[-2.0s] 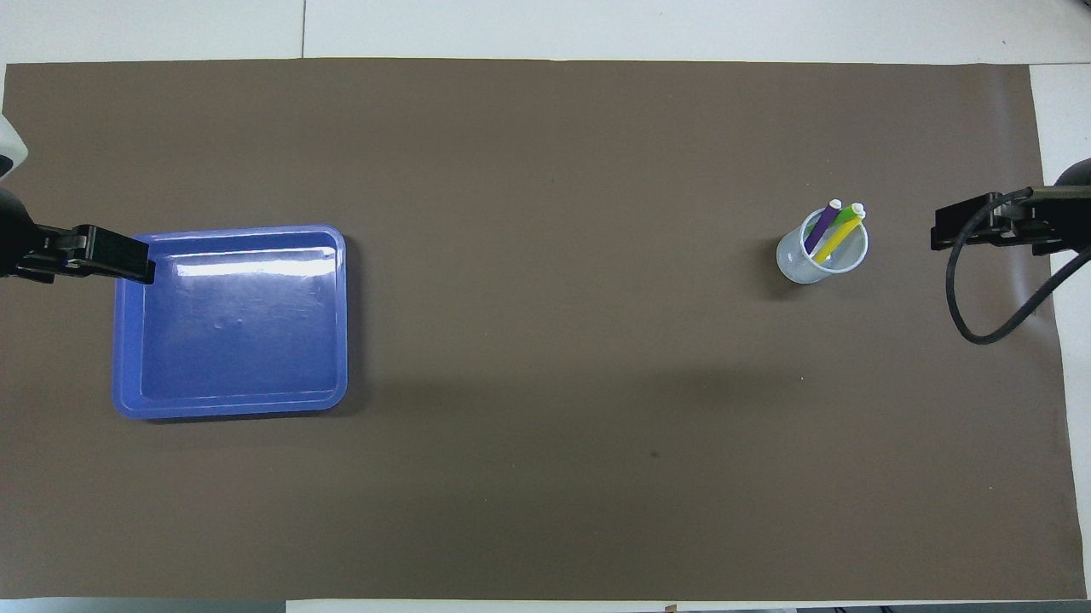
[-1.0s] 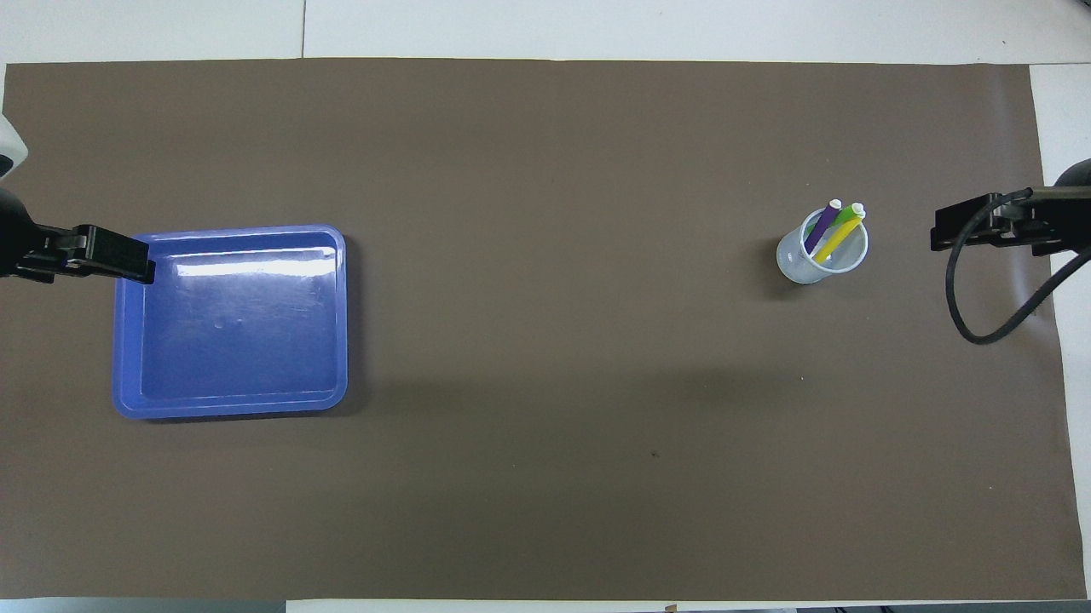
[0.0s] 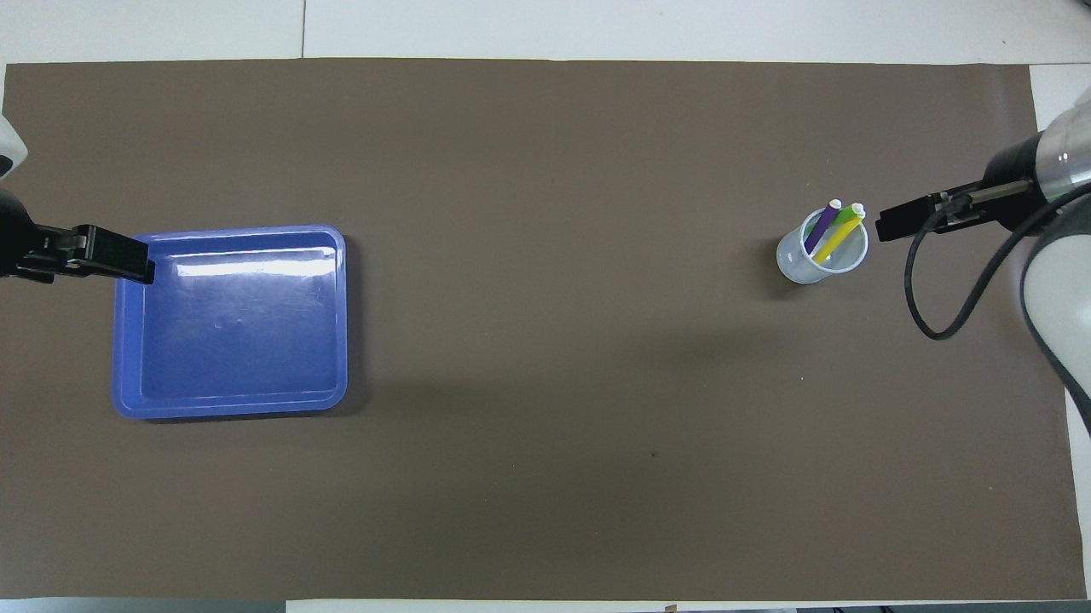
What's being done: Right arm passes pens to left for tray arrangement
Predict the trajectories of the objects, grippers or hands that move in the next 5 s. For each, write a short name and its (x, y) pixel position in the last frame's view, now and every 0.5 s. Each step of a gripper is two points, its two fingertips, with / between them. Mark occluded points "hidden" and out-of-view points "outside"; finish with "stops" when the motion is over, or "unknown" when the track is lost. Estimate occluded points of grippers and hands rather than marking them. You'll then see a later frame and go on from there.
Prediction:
purple pen: (818, 232) (818, 232) (818, 232) (818, 232) (821, 234) (823, 236) (824, 238) (802, 229) (755, 216) (670, 209) (511, 209)
robot's left gripper: (142, 271)/(46, 271) (142, 271)/(46, 271) (142, 271)/(46, 271) (141, 273)/(46, 273) (141, 275)/(46, 275) (142, 277)/(47, 277) (159, 272)/(67, 285) (182, 264)/(98, 293) (220, 206)/(177, 293) (274, 160)/(286, 262) (354, 149)/(383, 247)
robot's right gripper: (959, 207)/(879, 226) (878, 176)/(826, 218) (841, 181)/(809, 221) (833, 180)/(809, 216) (834, 188)/(812, 223) (827, 200)/(819, 213) (827, 204)/(821, 212) (867, 178)/(857, 186) (792, 174)/(779, 171) (667, 158)/(657, 146) (555, 191)/(545, 176)

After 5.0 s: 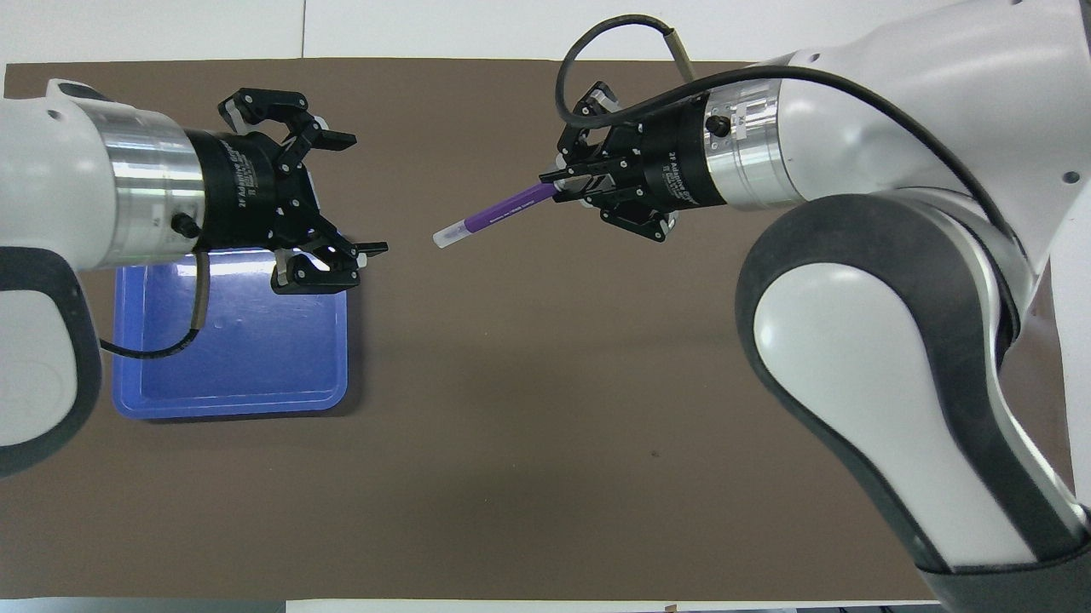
purple pen: (503, 209) (461, 241) (457, 243) (460, 243) (460, 245) (460, 248) (460, 248) (403, 226) (338, 238) (287, 274) (242, 307)
robot's left gripper: (357, 151)/(386, 248) (397, 175)/(433, 269) (423, 208)/(454, 294) (427, 214)/(453, 286) (431, 220)/(453, 283) (445, 244)/(451, 262) (445, 244)/(451, 261) (407, 225)/(412, 242) (295, 216)/(292, 233) (238, 275)/(227, 284) (250, 288)/(238, 291)
robot's right gripper: (552, 193)/(542, 178) (511, 224)/(500, 209) (511, 225)/(500, 210) (515, 224)/(504, 209) (515, 224)/(505, 209) (514, 229)/(503, 215) (517, 230)/(504, 213) (612, 233)/(560, 186) (774, 220)/(704, 190) (878, 227)/(815, 206) (916, 248)/(863, 233)

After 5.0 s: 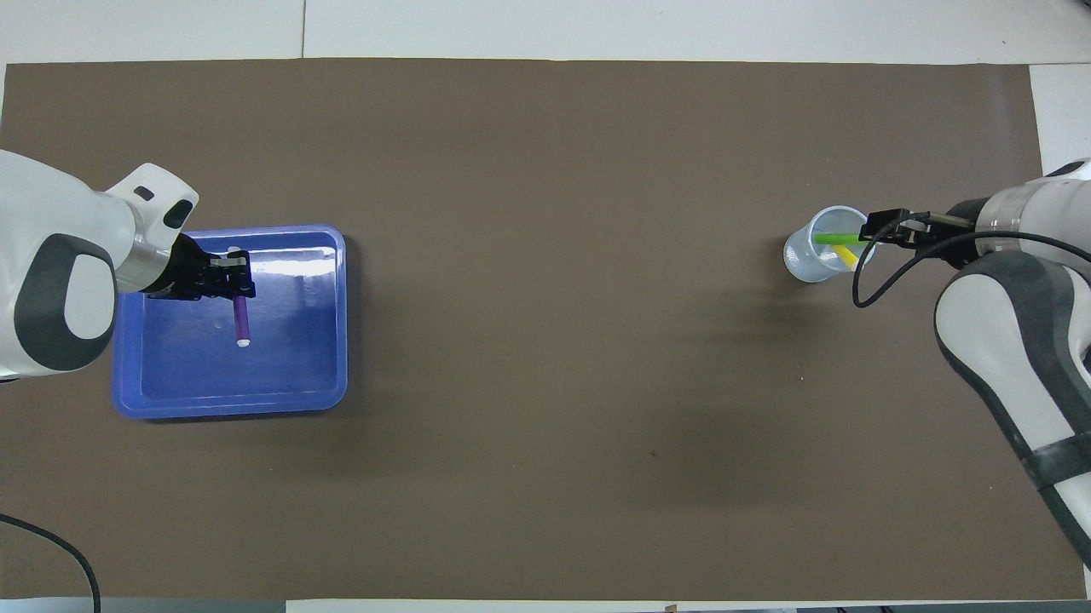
purple pen: (240, 306) (259, 310) (266, 313) (274, 318) stops
green pen: (840, 238) (840, 238) (840, 238) (835, 229) (838, 217) (842, 209) (768, 196) (655, 184) (543, 225) (482, 264) (471, 274)
robot's left gripper: (247, 288)/(235, 291) (268, 301)/(257, 303) (275, 306)/(264, 307) (289, 305)/(248, 311) (292, 302)/(235, 310) (268, 276)/(206, 289) (255, 223)/(199, 270) (262, 184)/(236, 269) (336, 163)/(332, 260) (421, 202)/(432, 295) (440, 241)/(458, 329)
robot's right gripper: (919, 248)/(865, 232) (895, 249)/(852, 236) (881, 247)/(856, 240) (871, 233)/(859, 229) (866, 214)/(855, 211) (900, 210)/(887, 207) (810, 198)/(798, 190) (703, 181)/(695, 167) (585, 222)/(578, 207) (514, 268)/(506, 252) (502, 278)/(494, 262)

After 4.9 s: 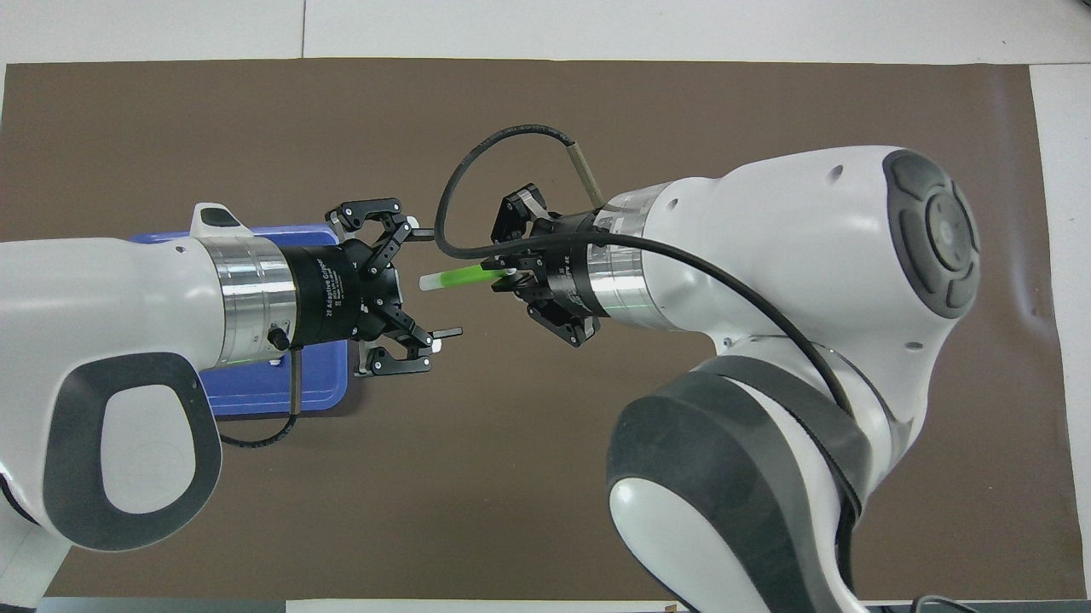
green pen: (471, 274) (471, 274) (471, 274) (471, 274) (469, 273) (469, 272) (462, 268) (438, 265) (354, 282) (230, 320) (190, 330)
robot's left gripper: (434, 233)/(451, 322) (433, 232)/(457, 318) (436, 222)/(460, 307) (452, 237)/(468, 297) (463, 257)/(468, 277) (463, 259)/(467, 275) (461, 258)/(465, 273) (448, 250)/(452, 266) (354, 263)/(353, 278) (223, 297)/(216, 308) (191, 317)/(179, 320)
robot's right gripper: (502, 278)/(494, 262) (502, 278)/(494, 262) (501, 278)/(494, 262) (501, 278)/(494, 262) (501, 276)/(493, 260) (501, 274)/(493, 258) (502, 276)/(492, 256) (612, 288)/(557, 224) (782, 279)/(711, 252) (850, 263)/(786, 248) (846, 249)/(797, 242)

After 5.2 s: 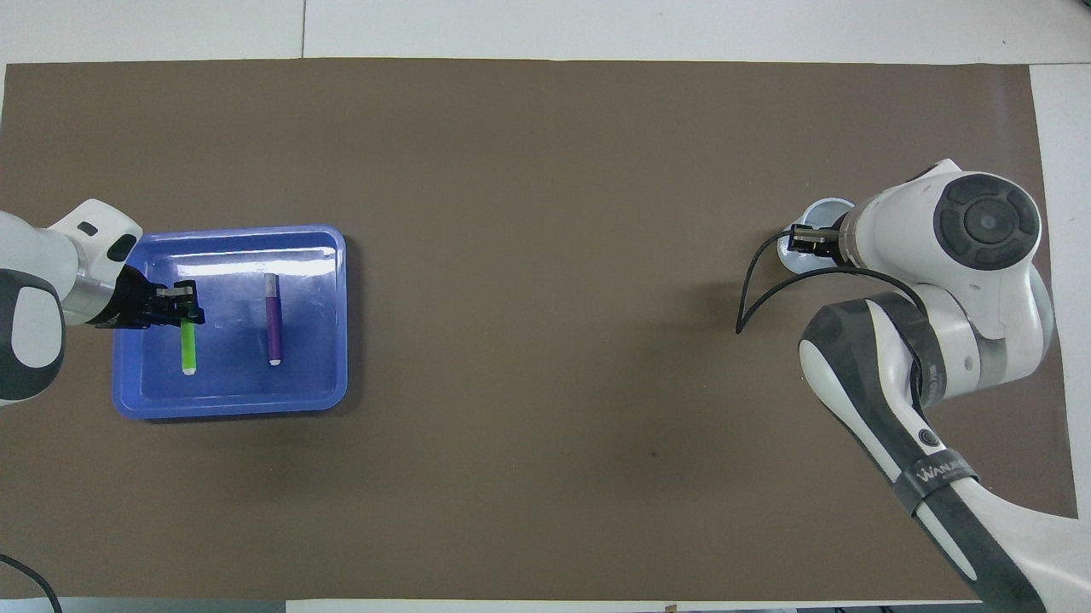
green pen: (188, 329) (203, 329) (213, 330) stops
yellow pen: hidden hidden hidden hidden hidden (745, 237) (585, 237) (475, 248) (417, 266) (401, 272) (401, 272)
robot's left gripper: (197, 315)/(186, 317) (215, 317)/(204, 320) (226, 315)/(194, 323) (234, 311)/(177, 325) (222, 299)/(162, 313) (213, 251)/(153, 288) (267, 200)/(236, 278) (329, 183)/(315, 277) (415, 216)/(408, 306) (413, 229)/(407, 304) (405, 236)/(400, 297)
robot's right gripper: (847, 249)/(803, 244) (836, 250)/(806, 246) (832, 247)/(804, 243) (827, 241)/(815, 239) (878, 236)/(863, 233) (779, 239)/(767, 231) (601, 232)/(592, 218) (508, 245)/(501, 230) (431, 274)/(424, 259) stops

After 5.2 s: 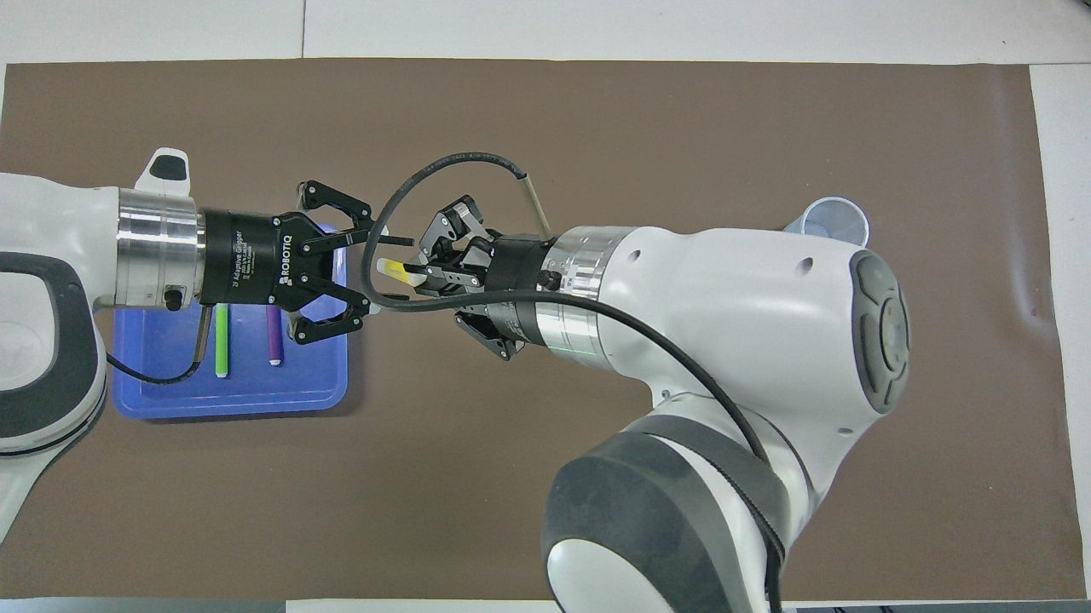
yellow pen: (401, 272) (400, 272) (398, 270) (388, 264) (327, 270) (210, 303) (147, 323) (152, 327) (168, 331) stops
robot's left gripper: (406, 240)/(402, 293) (406, 257)/(404, 275) (403, 256)/(402, 272) (387, 245)/(386, 262) (329, 239)/(327, 254) (208, 290)/(201, 300) (147, 311)/(136, 315) (163, 319)/(153, 321) (174, 317)/(157, 320) (164, 292)/(104, 298) (130, 263)/(54, 269)
robot's right gripper: (425, 278)/(418, 262) (425, 278)/(418, 262) (424, 277)/(416, 261) (438, 295)/(412, 242) (551, 264)/(505, 187) (741, 242)/(676, 199) (938, 230)/(855, 216) (1018, 246)/(925, 236) (1044, 261)/(946, 251) (1036, 263)/(938, 258) (1034, 262)/(937, 259)

